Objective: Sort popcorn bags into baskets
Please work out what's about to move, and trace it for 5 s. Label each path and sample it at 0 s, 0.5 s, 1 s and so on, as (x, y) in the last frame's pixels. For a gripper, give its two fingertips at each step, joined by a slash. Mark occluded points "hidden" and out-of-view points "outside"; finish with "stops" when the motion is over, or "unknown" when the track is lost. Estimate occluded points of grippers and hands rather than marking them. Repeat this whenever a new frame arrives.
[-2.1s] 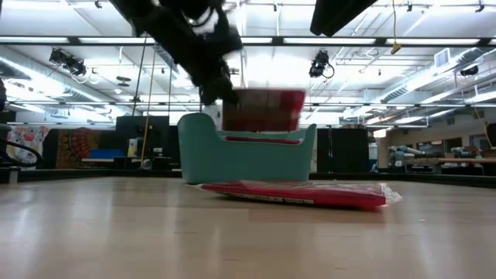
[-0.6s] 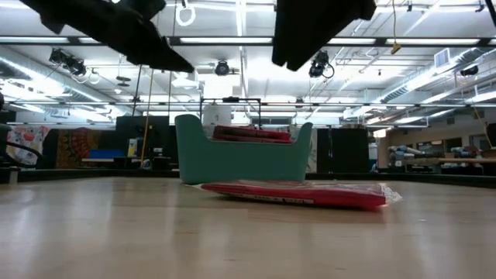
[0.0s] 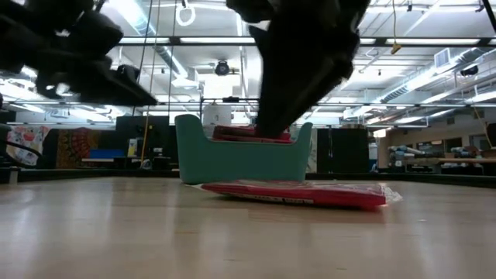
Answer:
red popcorn bag: (299, 194) (299, 194) (299, 194) (292, 194) (249, 193) (233, 192) stops
robot's left gripper: (160, 101)/(150, 101) (142, 98)/(124, 100) (127, 105)/(104, 105) (116, 117)/(87, 119) (118, 108)/(89, 109) (134, 114)/(111, 118) (140, 122)/(114, 130) (146, 112)/(121, 121) (151, 146)/(125, 163) (157, 155)/(135, 175) (158, 155)/(136, 175)
robot's right gripper: (262, 130)/(274, 130) (321, 169)/(321, 158) (346, 163)/(347, 155) (353, 188)/(353, 182) (280, 158)/(282, 155) (292, 163)/(293, 159) (292, 160)/(294, 156) (287, 158)/(291, 154) (280, 155)/(285, 153) (282, 157)/(286, 153) (276, 158)/(279, 154)

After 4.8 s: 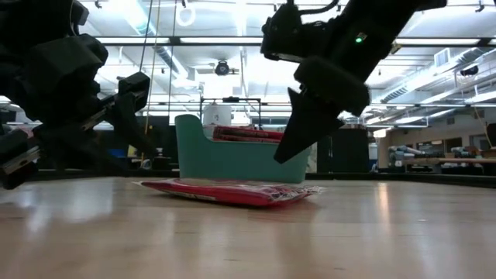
red popcorn bag: (233, 192) (233, 192) (233, 192) (233, 192) (233, 192) (239, 191) (248, 183) (259, 168) (264, 158) (269, 133) (266, 102)
robot's left gripper: (158, 155)/(136, 175) (158, 155)/(136, 174) (163, 146)/(142, 165) (166, 141)/(145, 161) (166, 158)/(142, 176) (186, 180)/(162, 198) (180, 189)/(179, 190) (208, 148)/(207, 149) (220, 125)/(219, 126) (195, 113)/(188, 115) (153, 92)/(143, 90)
robot's right gripper: (278, 157)/(281, 152) (276, 159)/(279, 154) (271, 156)/(275, 152) (268, 154)/(272, 151) (259, 149)/(264, 147) (256, 148)/(262, 146) (227, 111)/(233, 111) (233, 110)/(238, 106) (267, 137)/(269, 129) (285, 139)/(285, 137) (268, 77)/(268, 75)

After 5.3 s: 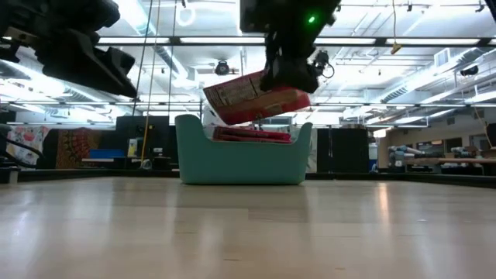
red popcorn bag: (257, 97) (246, 115) (246, 124) stops
robot's left gripper: (137, 95)/(126, 92) (131, 90)/(120, 86) (124, 86)/(112, 80) (125, 77)/(114, 71) (115, 76)/(104, 69) (112, 64)/(101, 57) (106, 57)/(93, 50) stops
robot's right gripper: (264, 87)/(264, 85) (252, 108)/(251, 107) (255, 124)/(254, 120) (279, 105)/(279, 102) (300, 95)/(303, 94) (322, 83)/(325, 87) (343, 74)/(345, 80) (352, 90)/(353, 96) stops

